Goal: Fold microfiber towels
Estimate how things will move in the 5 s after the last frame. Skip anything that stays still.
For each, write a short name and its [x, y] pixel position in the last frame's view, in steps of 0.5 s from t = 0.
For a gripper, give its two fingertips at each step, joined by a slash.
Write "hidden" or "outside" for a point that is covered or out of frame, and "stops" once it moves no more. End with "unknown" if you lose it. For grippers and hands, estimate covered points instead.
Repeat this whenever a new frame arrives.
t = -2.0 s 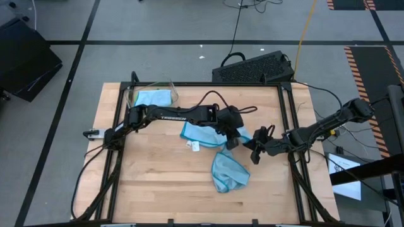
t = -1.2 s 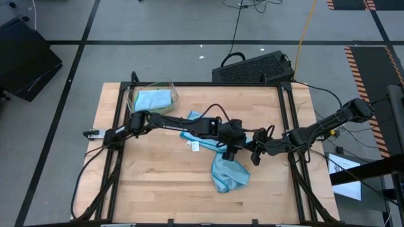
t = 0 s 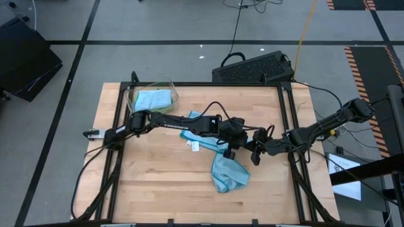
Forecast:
light blue microfiber towel: [211, 134] [211, 134] [210, 132] [209, 131] [208, 130] [208, 130] [208, 129] [220, 118] [227, 102] [226, 94] [233, 110]
robot's left gripper: [246, 141]/[245, 145] [243, 141]/[243, 141] [239, 131]/[239, 131] [236, 125]/[236, 125] [235, 120]/[235, 120] [235, 119]/[235, 119] [233, 120]/[233, 120] [228, 106]/[228, 107] [223, 73]/[224, 73] [218, 62]/[219, 62] [218, 113]/[218, 114]
robot's right gripper: [242, 145]/[242, 145] [242, 148]/[243, 146] [248, 152]/[250, 142] [242, 150]/[245, 142] [241, 147]/[244, 140] [238, 145]/[241, 141] [239, 144]/[239, 143] [248, 119]/[248, 119] [250, 87]/[250, 87] [249, 69]/[249, 69] [254, 108]/[254, 108]

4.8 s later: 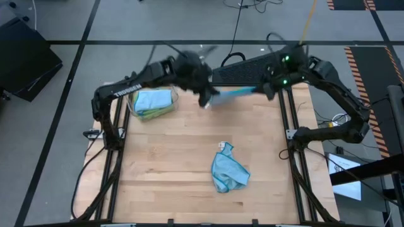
light blue microfiber towel: [231, 96] [235, 131] [234, 134] [233, 133] stops
robot's left gripper: [218, 90]/[218, 90] [220, 138]/[220, 138] [222, 129]/[222, 130] [223, 119]/[223, 119] [225, 116]/[225, 117] [223, 112]/[225, 114] [218, 118]/[220, 124] [223, 141]/[221, 149] [222, 138]/[220, 147] [220, 143]/[220, 144] [219, 140]/[219, 140]
robot's right gripper: [253, 89]/[253, 89] [257, 137]/[257, 137] [252, 142]/[252, 142] [251, 126]/[251, 126] [250, 121]/[250, 121] [249, 119]/[252, 117] [249, 131]/[252, 127] [246, 149]/[247, 144] [244, 151]/[246, 146] [245, 150]/[247, 144] [246, 155]/[246, 147]

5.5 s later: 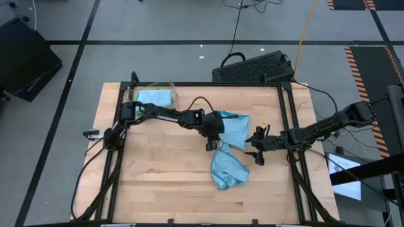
light blue microfiber towel: [232, 130] [232, 130] [232, 130] [232, 130] [231, 133] [229, 139] stops
robot's left gripper: [219, 139]/[219, 139] [220, 139]/[220, 140] [220, 140]/[220, 141] [216, 140]/[216, 146] [214, 139]/[214, 142] [213, 146]/[213, 147] [215, 139]/[215, 140] [216, 132]/[216, 133] [216, 121]/[218, 127] [222, 125]/[224, 131] [227, 135]/[228, 142]
robot's right gripper: [244, 152]/[245, 142] [241, 150]/[242, 142] [241, 147]/[241, 146] [240, 147]/[241, 146] [240, 147]/[241, 146] [238, 157]/[238, 157] [241, 149]/[241, 149] [242, 139]/[242, 138] [243, 140]/[246, 139] [249, 145]/[254, 146] [247, 141]/[254, 144]

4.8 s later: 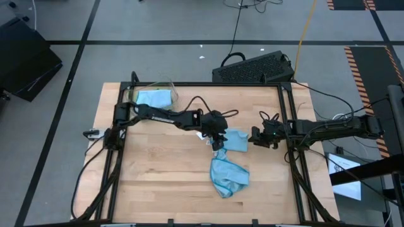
light blue microfiber towel: [229, 139] [229, 139] [229, 139] [228, 139] [226, 135] [225, 119] [230, 90] [234, 79] [237, 73] [236, 73] [233, 72]
robot's left gripper: [225, 133]/[227, 139] [223, 135]/[224, 141] [222, 135]/[223, 141] [222, 135]/[223, 141] [222, 133]/[223, 140] [208, 107]/[213, 110] [219, 104]/[225, 99] [221, 94]/[226, 82] [233, 90]/[231, 78] [229, 80]/[225, 69] [225, 72]/[224, 70]
robot's right gripper: [248, 141]/[253, 144] [244, 141]/[253, 146] [238, 141]/[247, 146] [234, 139]/[239, 143] [234, 136]/[234, 136] [231, 118]/[232, 118] [230, 88]/[231, 88] [234, 77]/[234, 77] [235, 71]/[235, 71] [234, 72]/[234, 73] [234, 74]/[234, 74]

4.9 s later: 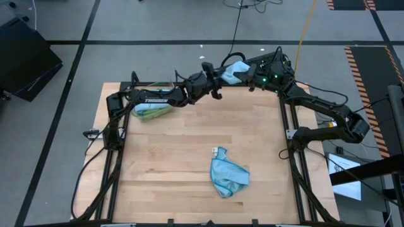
light blue microfiber towel: [235, 73] [224, 69] [190, 70] [156, 72] [147, 75] [147, 79] [149, 88] [151, 97] [152, 103] stops
robot's left gripper: [225, 73]/[224, 69] [218, 63]/[218, 62] [186, 59]/[186, 59] [163, 68]/[163, 68] [154, 71]/[154, 70] [152, 74]/[152, 73] [152, 82]/[152, 81] [144, 96]/[148, 91] [146, 101]/[152, 98] [152, 108]/[159, 107] [161, 113]/[165, 117]
robot's right gripper: [234, 73]/[234, 74] [235, 72]/[235, 75] [241, 72]/[240, 78] [243, 70]/[243, 77] stops

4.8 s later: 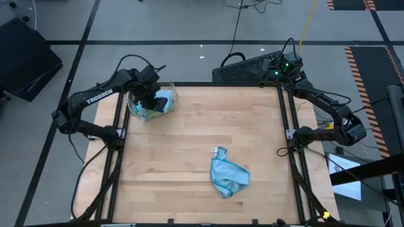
robot's left gripper: [157, 111]/[163, 112] [162, 103]/[164, 114] [156, 99]/[156, 110] [157, 103]/[157, 107] [155, 94]/[155, 94] [159, 94]/[160, 96] [155, 88]/[159, 98] [145, 89]/[150, 98] [144, 97]/[145, 100] [146, 94]/[145, 98] [138, 92]/[144, 101]

